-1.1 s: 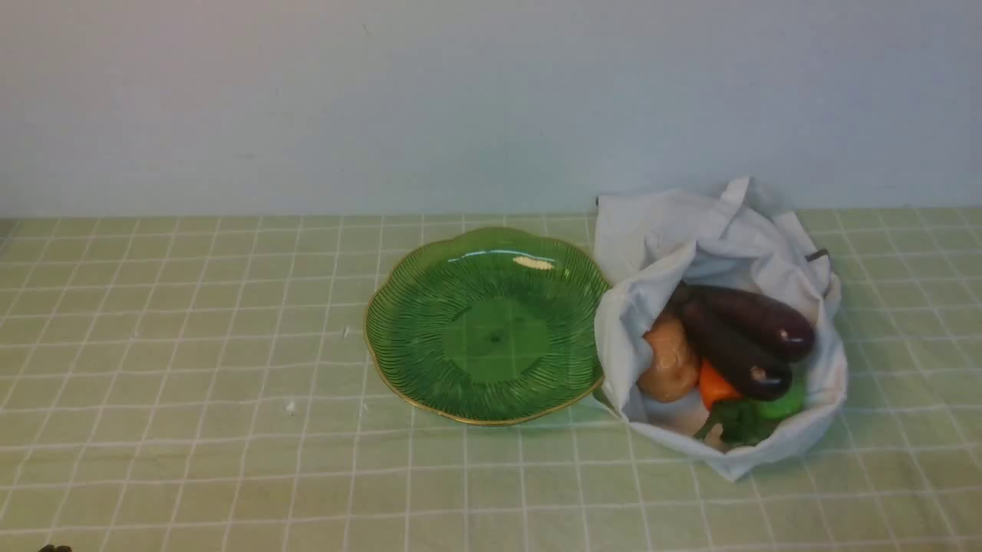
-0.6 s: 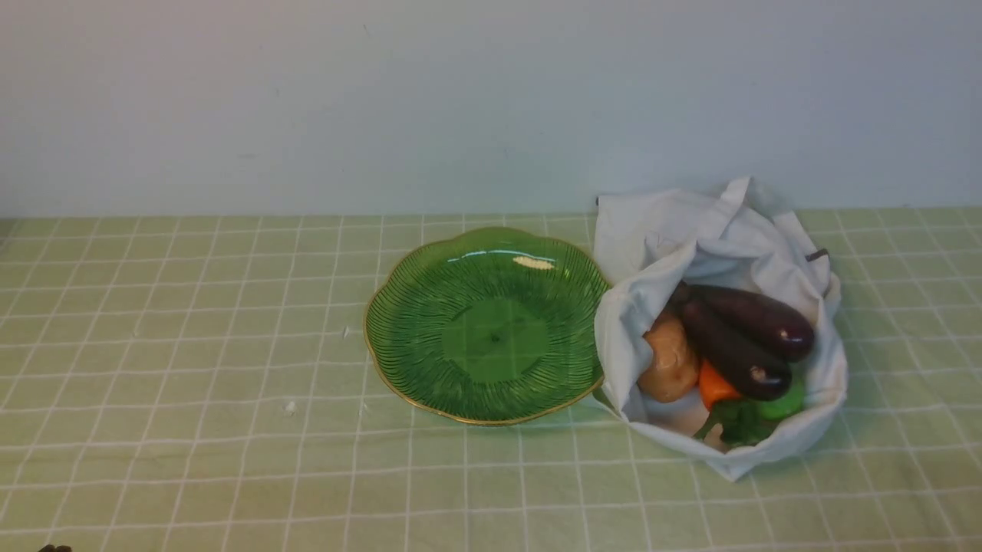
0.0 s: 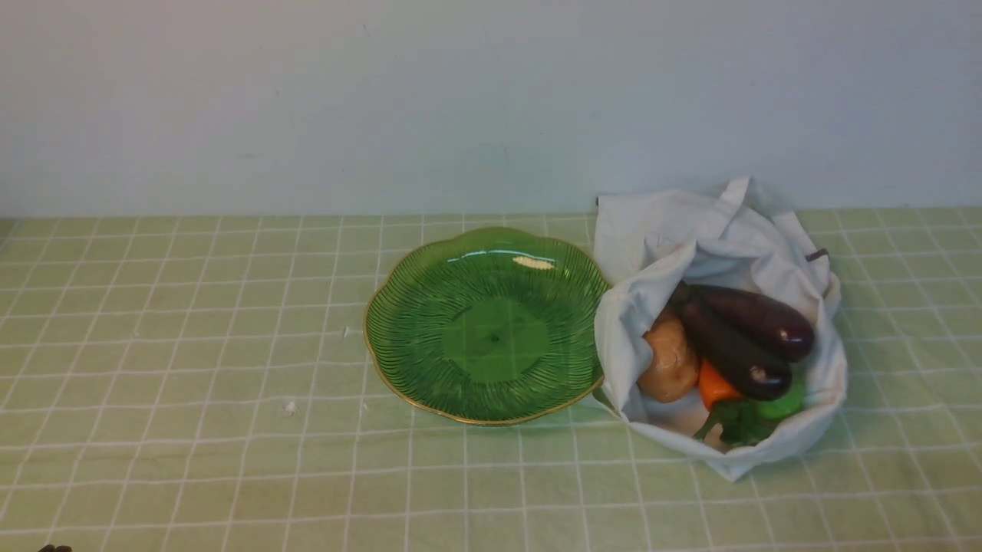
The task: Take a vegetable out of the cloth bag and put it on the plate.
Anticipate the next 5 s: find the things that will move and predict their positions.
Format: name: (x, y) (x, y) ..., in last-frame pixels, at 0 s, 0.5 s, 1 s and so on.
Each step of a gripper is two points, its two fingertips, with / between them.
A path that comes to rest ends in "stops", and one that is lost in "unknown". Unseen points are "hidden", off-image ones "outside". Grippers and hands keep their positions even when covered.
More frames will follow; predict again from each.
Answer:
slender purple eggplant: (736, 351) (736, 351) (736, 351) (736, 351) (736, 351) (737, 351) (712, 342) (635, 317) (558, 293) (518, 296) (513, 323)
robot's right gripper: outside outside outside outside (770, 350)/(789, 348) (717, 366)/(769, 357) (740, 379)/(781, 370) (709, 281)/(753, 281) (516, 283)/(552, 276) (498, 297)/(555, 275) outside

